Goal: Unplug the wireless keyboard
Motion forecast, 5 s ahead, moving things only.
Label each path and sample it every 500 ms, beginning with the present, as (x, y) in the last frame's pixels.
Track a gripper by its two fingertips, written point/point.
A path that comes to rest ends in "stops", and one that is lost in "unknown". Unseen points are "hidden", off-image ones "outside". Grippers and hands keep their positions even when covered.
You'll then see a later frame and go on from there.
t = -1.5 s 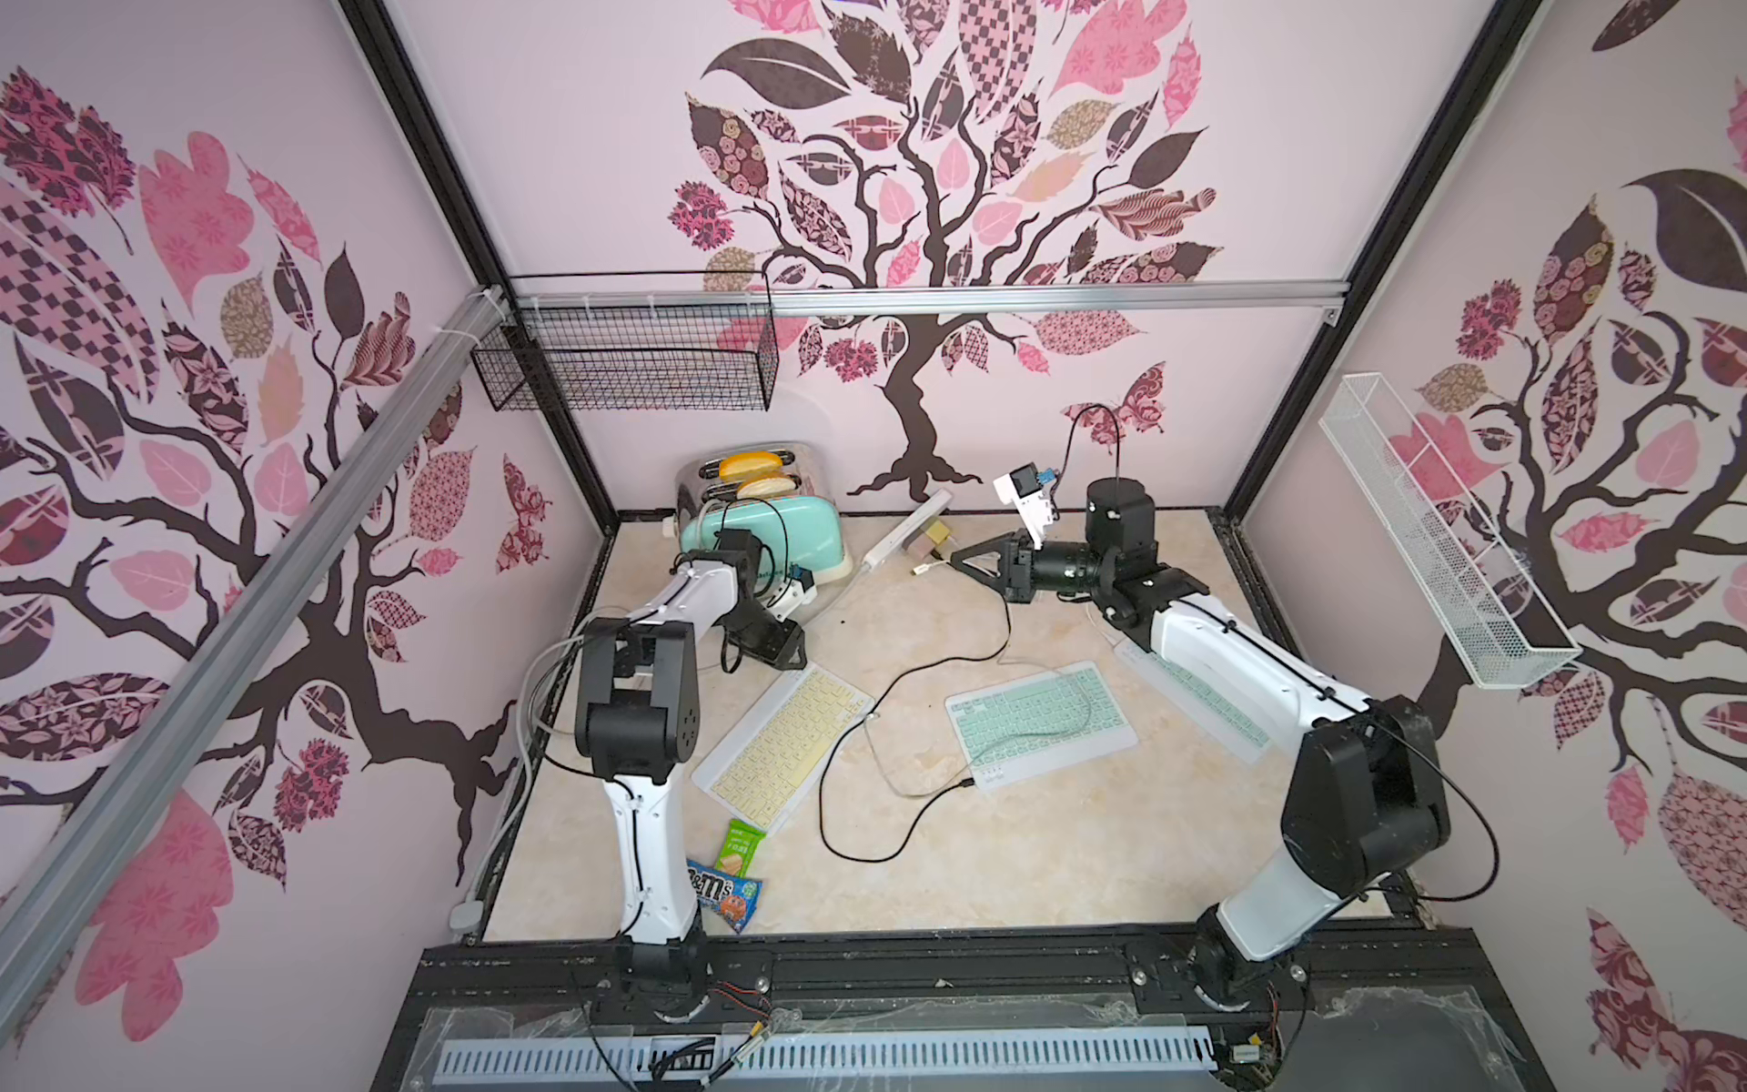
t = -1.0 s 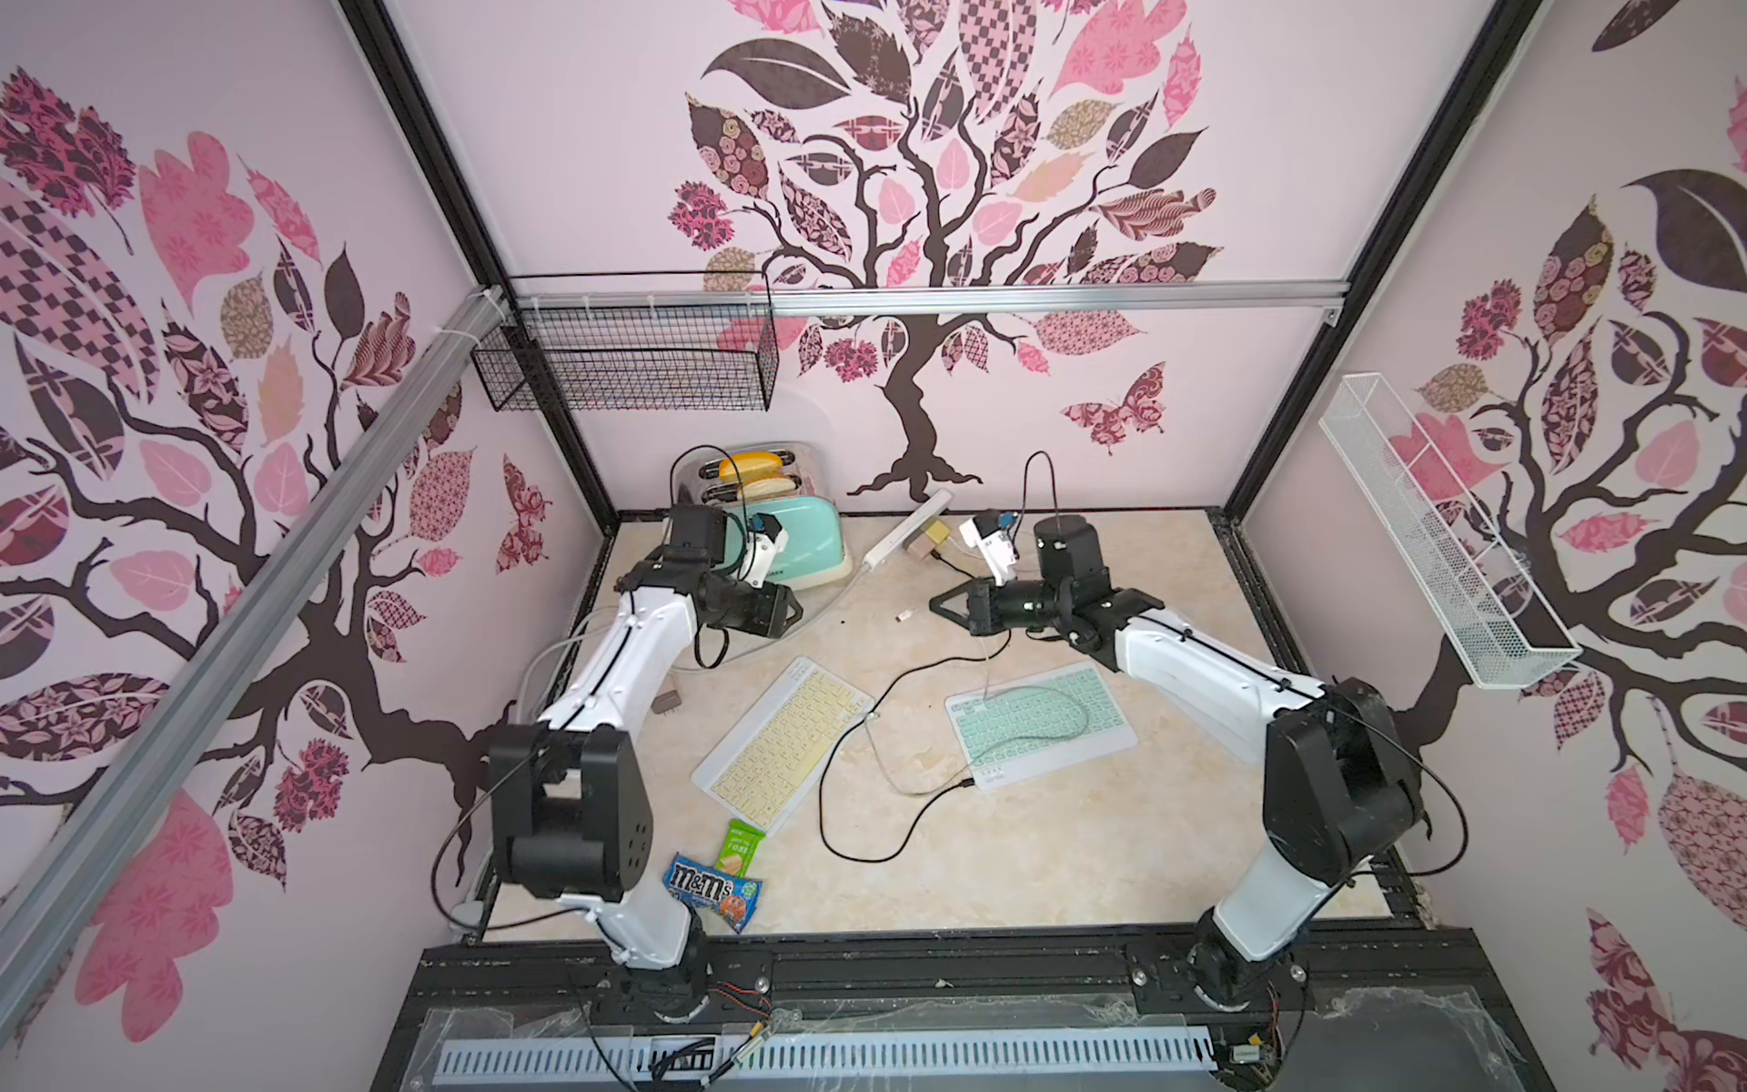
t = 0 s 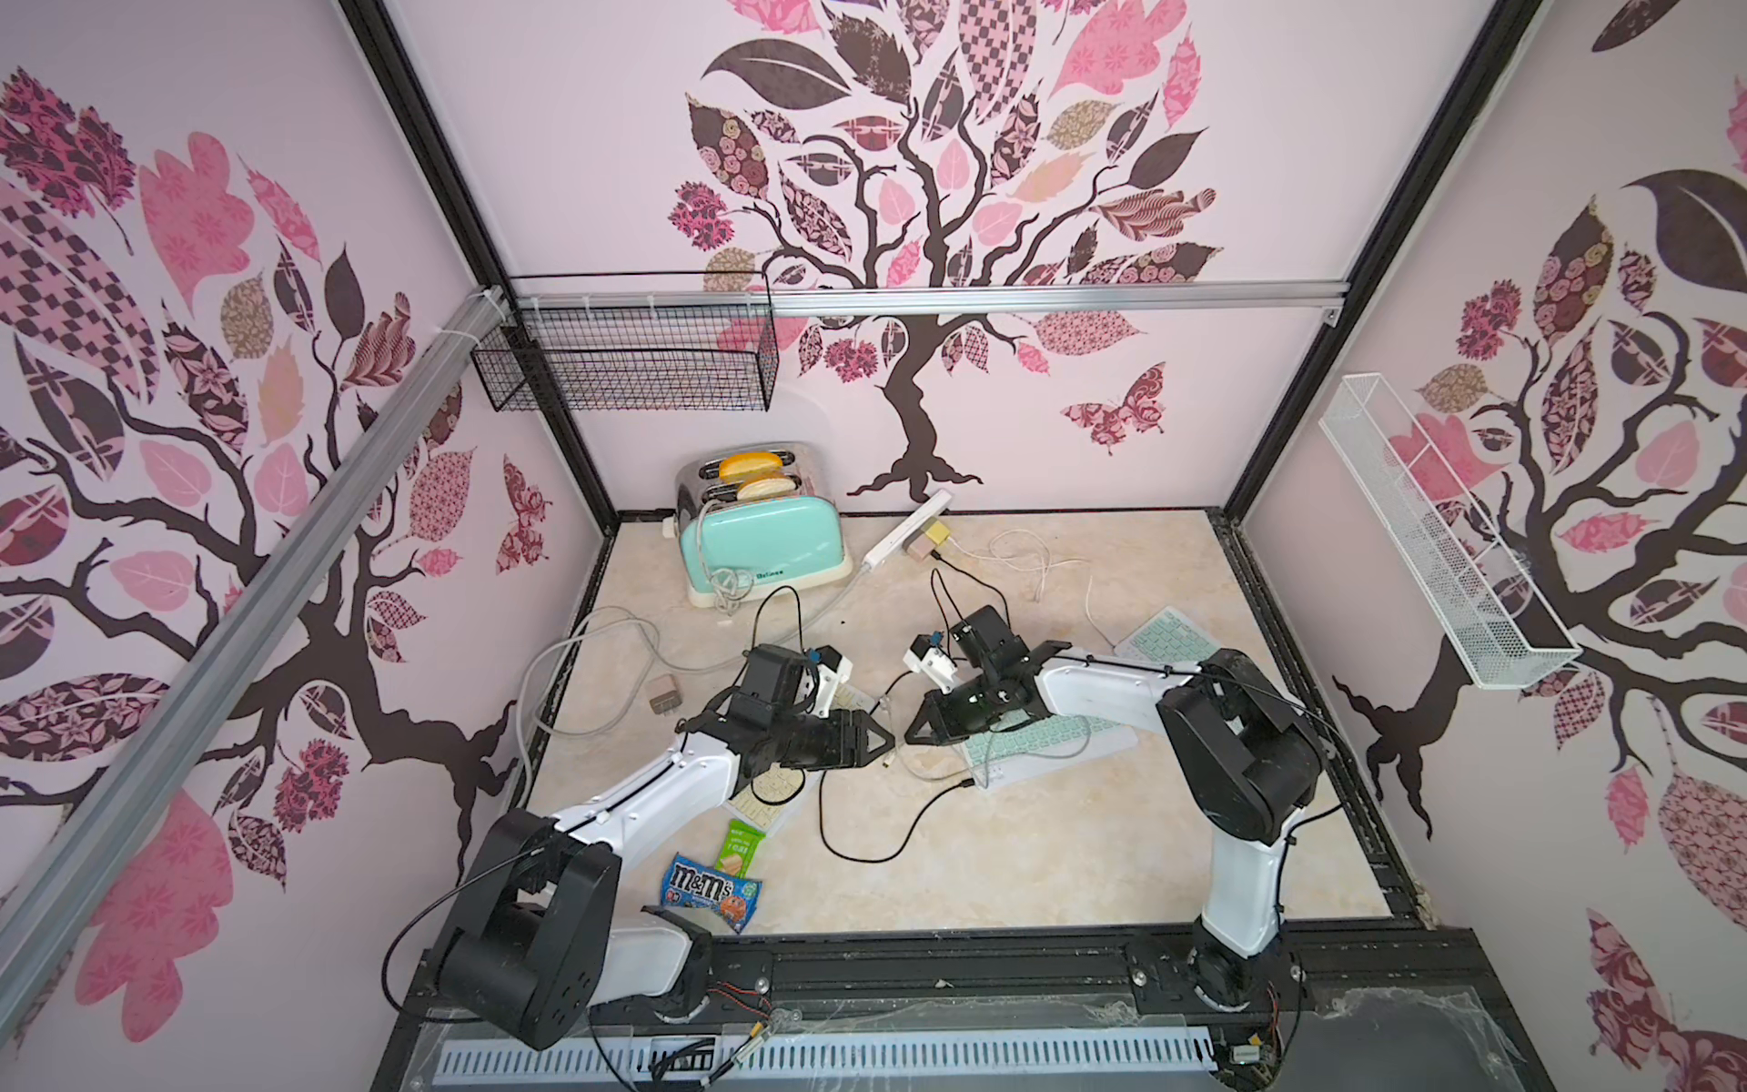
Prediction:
thin white cable: (972, 745) (974, 745) (976, 745) (950, 734) (883, 704) (816, 675) (726, 660) (738, 675) (747, 687) (748, 696) (750, 705)
robot's left gripper: (862, 747)/(894, 744) (888, 749)/(915, 749) (896, 746)/(920, 751) (904, 740)/(906, 740) (895, 671)/(898, 671) (767, 531)/(770, 531) (584, 513)/(587, 512) (633, 613)/(636, 613) (686, 655)/(689, 654) (667, 692)/(696, 682) (653, 692)/(689, 678)
robot's right gripper: (906, 740)/(907, 740) (902, 741)/(903, 741) (903, 722)/(904, 722) (900, 718)/(907, 721) (921, 679)/(942, 686) (935, 628)/(966, 633) (933, 626)/(962, 632) (925, 649)/(953, 655) (926, 652)/(955, 657) (930, 649)/(958, 654) (948, 640)/(982, 644)

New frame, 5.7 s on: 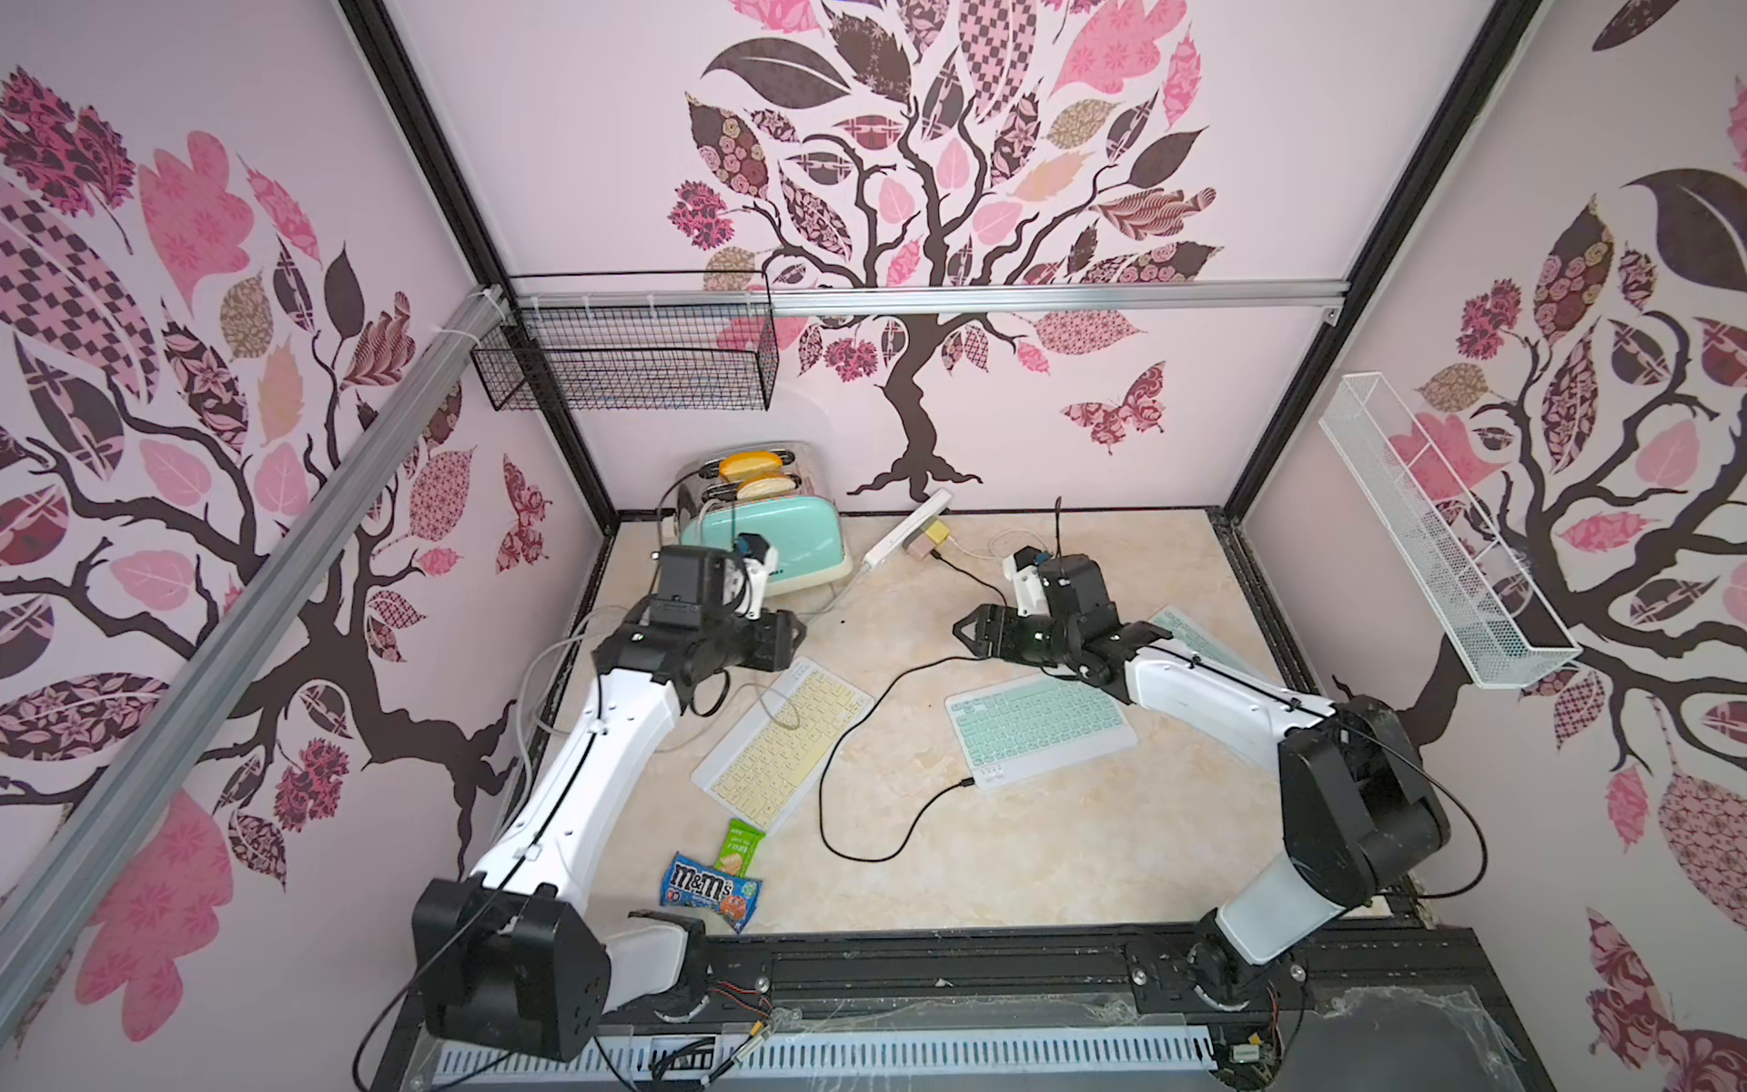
white power strip: (906, 530) (906, 530) (906, 530) (906, 530) (896, 530) (885, 536) (891, 567) (898, 582) stops
yellow charger: (936, 535) (936, 535) (936, 535) (936, 535) (930, 532) (921, 533) (914, 551) (915, 561) stops
pink charger: (917, 549) (917, 549) (917, 549) (917, 549) (912, 546) (909, 549) (918, 574) (924, 585) stops
robot's left gripper: (765, 626)/(802, 631) (832, 570)/(859, 585) (823, 589)/(846, 605) (830, 599)/(835, 602) (834, 583)/(836, 585) (839, 577)/(841, 579) (870, 624)/(872, 626) (876, 651)/(879, 653) (885, 666)/(887, 668) (896, 672)/(898, 674) (892, 674)/(902, 681)
robot's right gripper: (953, 630)/(987, 637) (969, 635)/(1004, 643) (967, 639)/(1002, 648) (966, 641)/(1000, 649) (969, 638)/(1004, 647) (995, 602)/(1023, 623) (956, 598)/(970, 634) (937, 581)/(944, 620) (926, 576)/(930, 611) (934, 575)/(933, 594) (933, 580)/(932, 592)

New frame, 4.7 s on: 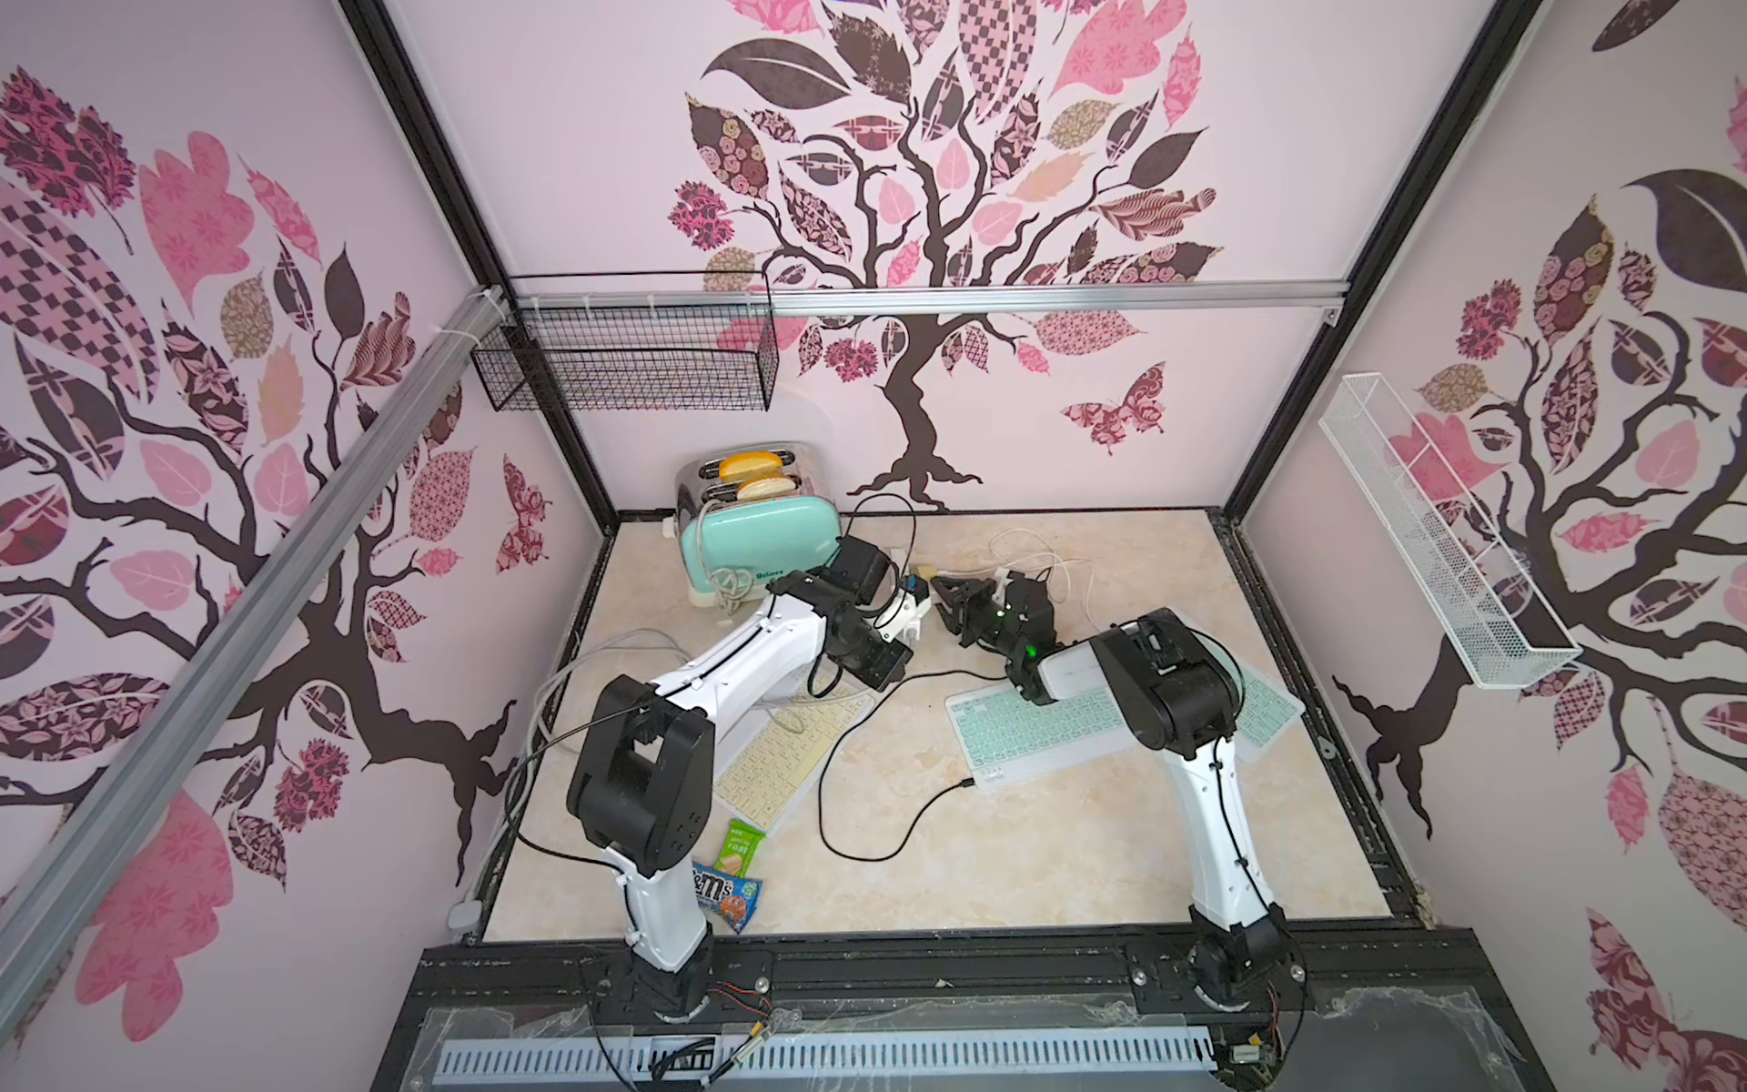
white power strip: (909, 590) (907, 587) (905, 584) (903, 582) (901, 584) (895, 581) (893, 566) (893, 556) (894, 549) stops
yellow charger: (923, 571) (925, 566) (926, 561) (927, 557) (923, 559) (917, 556) (919, 547) (922, 536) stops
pink charger: (931, 590) (932, 586) (933, 582) (933, 579) (931, 581) (925, 578) (923, 569) (925, 558) stops
robot's left gripper: (896, 673)/(898, 675) (882, 677)/(901, 687) (872, 640)/(902, 642) (887, 619)/(914, 611) (894, 613)/(917, 604) (895, 621)/(918, 611) (895, 610)/(908, 601) (896, 593)/(908, 585) stops
robot's right gripper: (934, 577)/(934, 589) (935, 582)/(935, 594) (935, 573)/(934, 584) (932, 572)/(930, 581) (928, 572)/(925, 582) (923, 571)/(920, 580) (923, 565)/(920, 575) (926, 543)/(919, 561) stops

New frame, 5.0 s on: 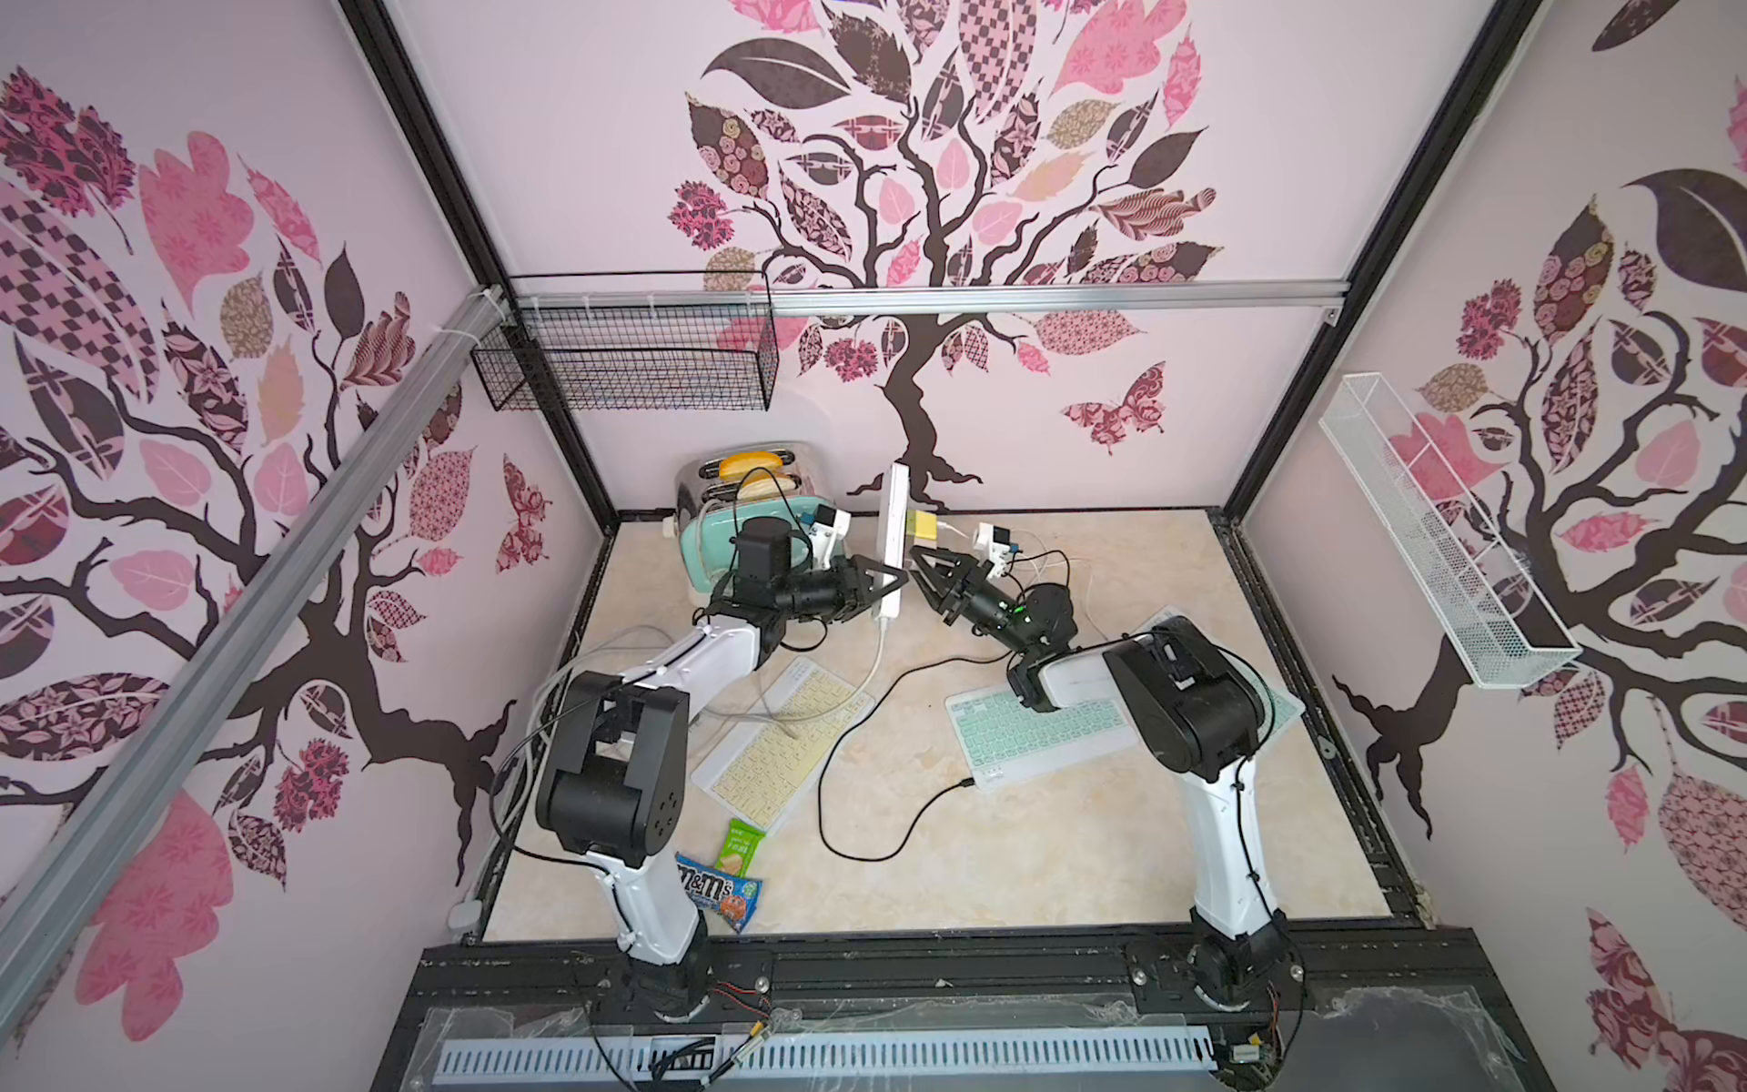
white power strip: (893, 541) (890, 538) (892, 534) (894, 529) (890, 521) (877, 507) (865, 492) (861, 484) (889, 507) (910, 585) (903, 595)
yellow charger: (923, 524) (920, 521) (923, 518) (926, 515) (922, 506) (906, 488) (891, 470) (886, 461) (918, 496) (936, 585) (929, 595)
pink charger: (923, 549) (920, 546) (921, 543) (922, 540) (931, 534) (951, 525) (971, 516) (987, 523) (1010, 570) (994, 609) (988, 633)
robot's left gripper: (891, 583)/(902, 573) (887, 577)/(898, 567) (884, 575)/(896, 566) (886, 570)/(898, 559) (890, 562)/(902, 550) (893, 561)/(905, 550) (891, 561)/(902, 548) (867, 523)/(875, 512) (886, 545)/(900, 536) (900, 625)/(914, 615) (890, 627)/(902, 616)
robot's right gripper: (915, 548)/(911, 556) (913, 545)/(909, 552) (912, 544)/(909, 551) (917, 541)/(913, 548) (920, 532)/(916, 538) (924, 528)/(919, 535) (930, 530)/(925, 537) (985, 530)/(982, 538) (999, 570)/(1002, 579) (986, 611)/(992, 618) (982, 635)/(989, 642)

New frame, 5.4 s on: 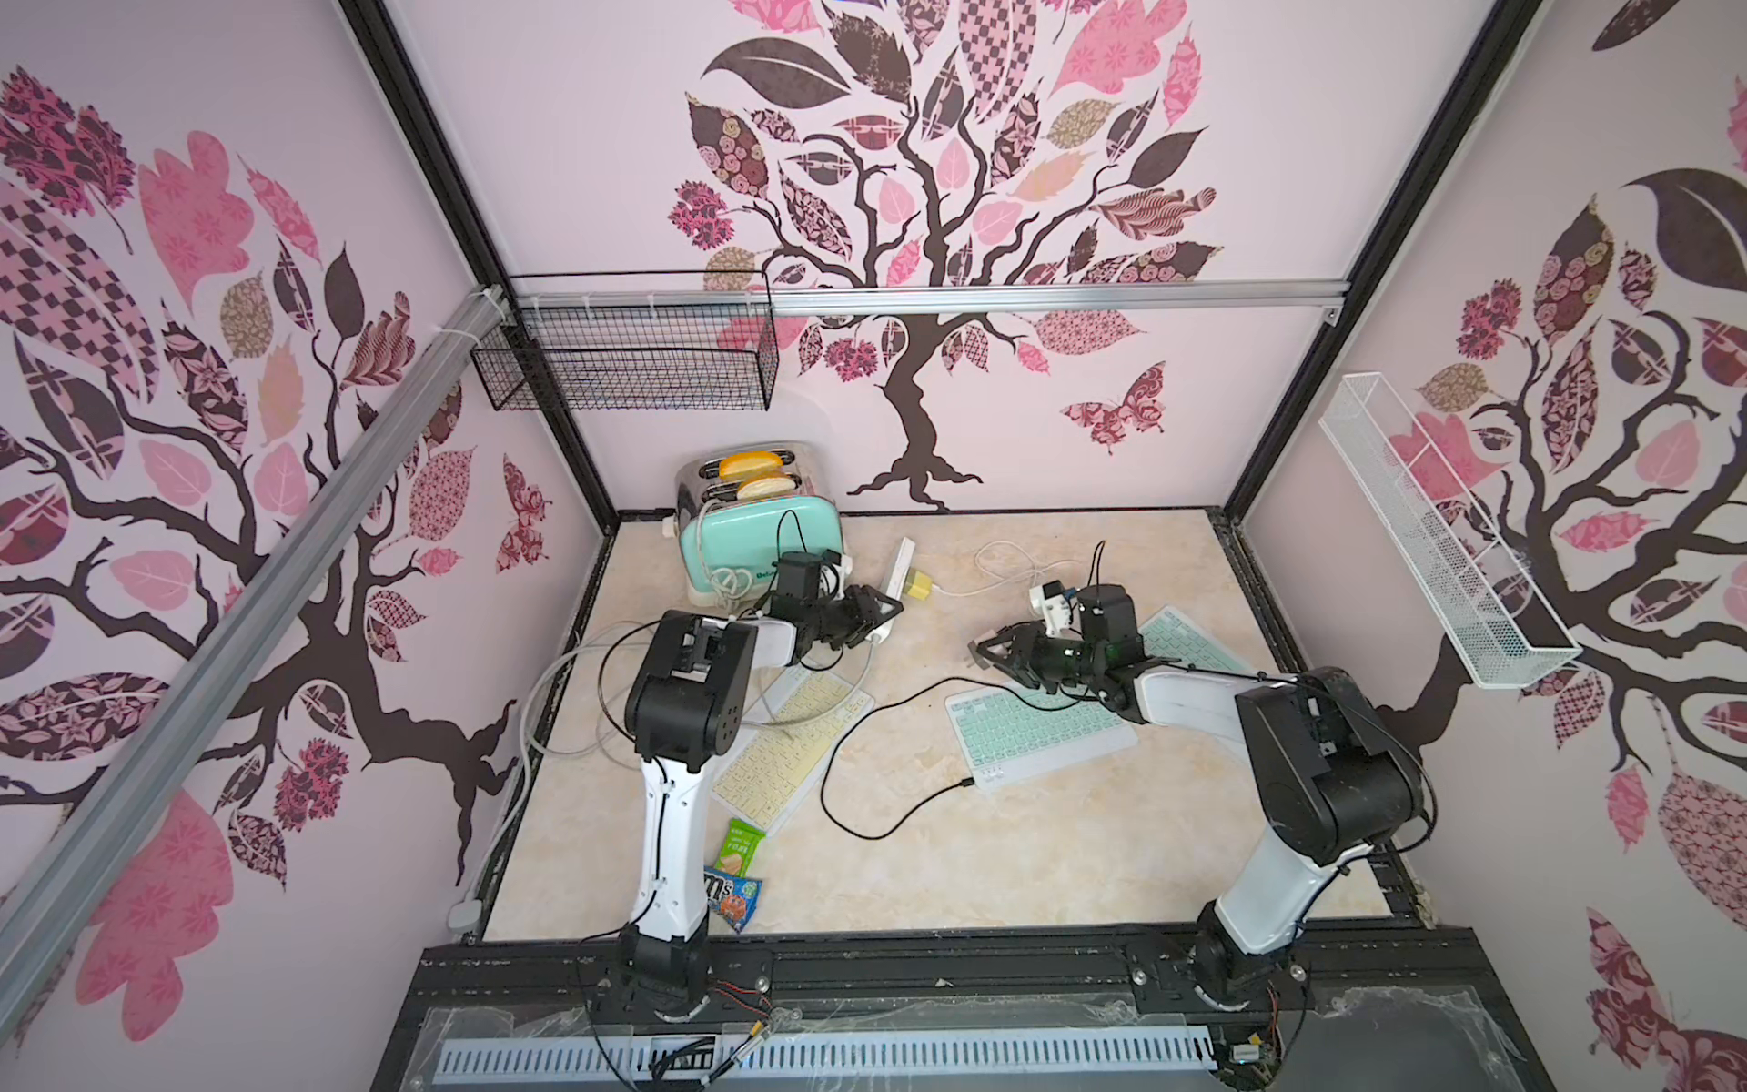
pink charger: (985, 650) (984, 651) (983, 652) (982, 653) (978, 657) (949, 680) (926, 735) (924, 751) stops
robot's left gripper: (883, 617)/(899, 604) (867, 616)/(895, 601) (878, 623)/(913, 631) (870, 622)/(899, 633) (862, 632)/(888, 642) (876, 617)/(889, 621) (866, 609)/(890, 615) (839, 609)/(879, 617) (806, 653)/(866, 656) (885, 721)/(927, 748) (907, 742)/(943, 775)
robot's right gripper: (978, 648)/(985, 656) (976, 653)/(983, 661) (976, 654)/(983, 661) (974, 655)/(981, 662) (972, 657)/(979, 664) (945, 679)/(953, 685) (913, 743)/(922, 746) (913, 752)/(950, 757) (940, 721)/(990, 717) (987, 715)/(1041, 714) (992, 719)/(1044, 725)

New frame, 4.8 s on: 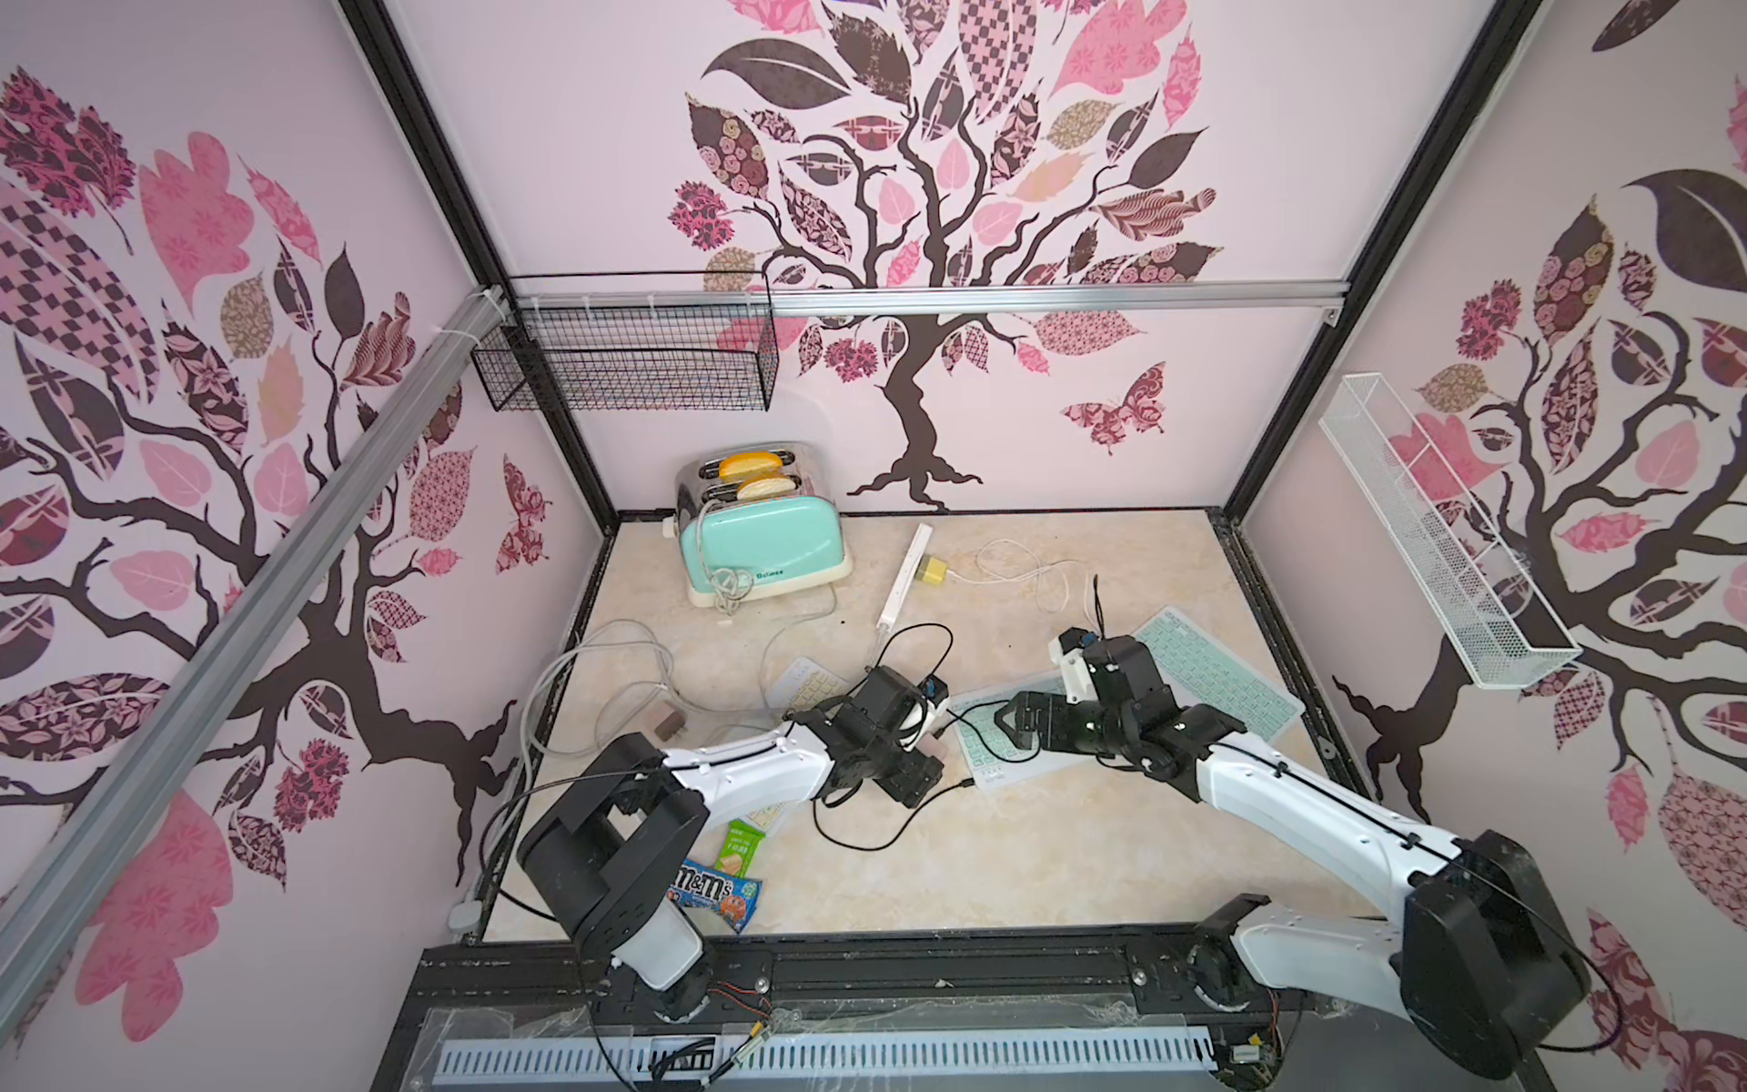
pink charger: (925, 753) (932, 756) (936, 756) (933, 749) (927, 744) (919, 741) (914, 733) (914, 726) (914, 718) (911, 709) (909, 704)
robot's left gripper: (898, 745)/(938, 779) (915, 747)/(937, 769) (913, 745)/(941, 774) (918, 745)/(938, 765) (924, 709)/(942, 734) (915, 720)/(931, 746) (919, 718)/(932, 739) (926, 725)/(935, 743) (925, 717)/(934, 732) (921, 700)/(937, 720) (899, 673)/(934, 718)
robot's right gripper: (995, 719)/(1048, 724) (991, 719)/(1042, 724) (998, 716)/(1049, 724) (1003, 708)/(1049, 721) (978, 698)/(1001, 712) (947, 694)/(960, 710) (946, 687)/(952, 693) (941, 695)/(940, 696) stops

